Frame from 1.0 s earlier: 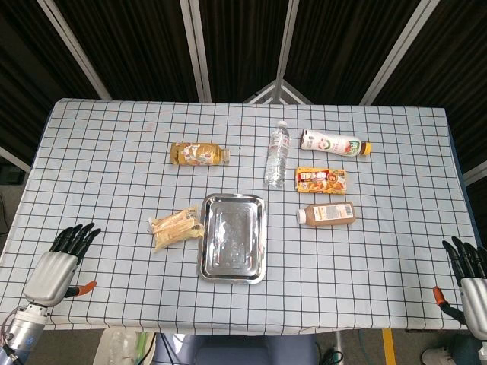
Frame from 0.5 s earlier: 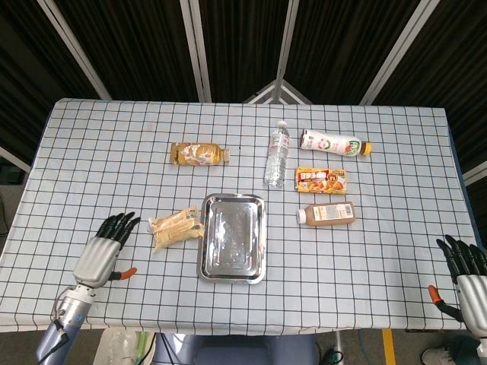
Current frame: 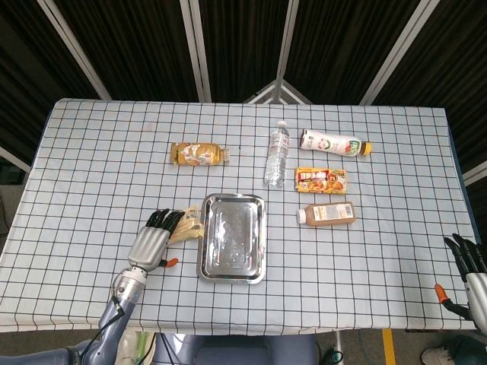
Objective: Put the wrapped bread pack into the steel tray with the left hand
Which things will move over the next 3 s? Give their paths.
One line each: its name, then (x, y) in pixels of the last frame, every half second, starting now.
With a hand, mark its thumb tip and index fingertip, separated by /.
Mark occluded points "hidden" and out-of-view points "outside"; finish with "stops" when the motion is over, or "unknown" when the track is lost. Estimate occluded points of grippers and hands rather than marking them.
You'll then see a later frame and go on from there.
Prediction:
wrapped bread pack: (176, 228) (178, 234) (175, 234) (212, 227) (242, 237) (247, 240) (247, 240)
left robot hand: (177, 260)/(184, 212) (182, 251)/(186, 215) (182, 246)/(183, 212) (217, 239)/(222, 202) (244, 246)/(256, 199) (200, 269)/(211, 218) (124, 292)/(130, 238)
right robot hand: (437, 285)/(445, 238) (438, 285)/(446, 238) (437, 285)/(445, 238) (439, 285)/(448, 237) (445, 284)/(456, 237) (443, 287)/(454, 241) (441, 292)/(452, 245)

